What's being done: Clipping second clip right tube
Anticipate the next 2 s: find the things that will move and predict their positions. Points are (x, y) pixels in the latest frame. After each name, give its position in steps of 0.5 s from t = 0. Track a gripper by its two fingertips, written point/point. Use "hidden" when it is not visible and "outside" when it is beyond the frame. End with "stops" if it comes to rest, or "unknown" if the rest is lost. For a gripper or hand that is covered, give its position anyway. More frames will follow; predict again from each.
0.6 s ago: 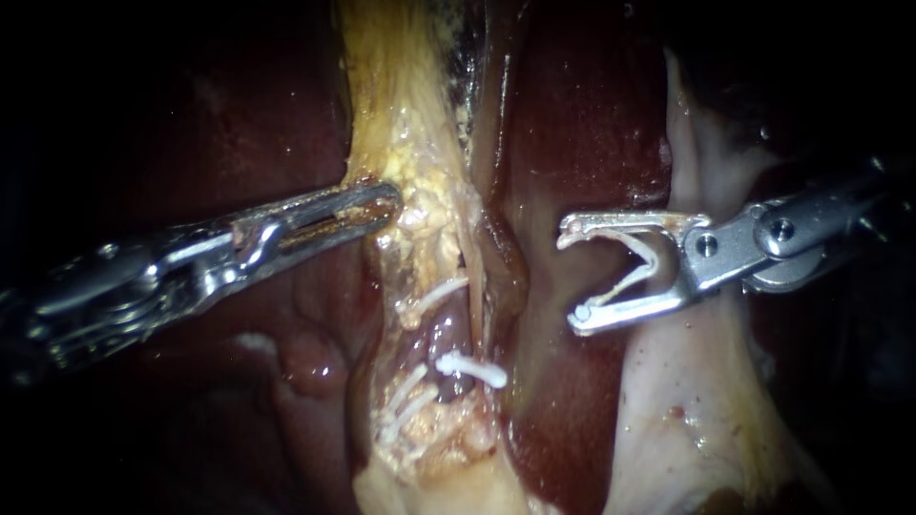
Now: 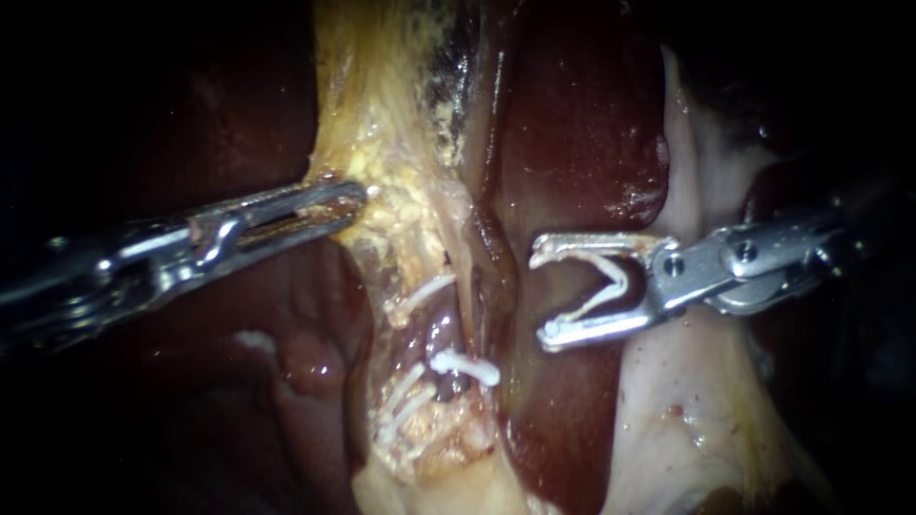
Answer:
white surgical clip: (584, 289) (510, 345) (480, 347) (450, 350) (426, 352)
yellowish gallbladder: (399, 124) (365, 126) stops
left gripper: (365, 192)/(359, 209) (296, 186)/(291, 207) stops
right gripper: (532, 252)/(542, 339) (465, 312)/(477, 388) (438, 324)/(444, 379) (410, 335)/(412, 370) (388, 345)/(386, 363)

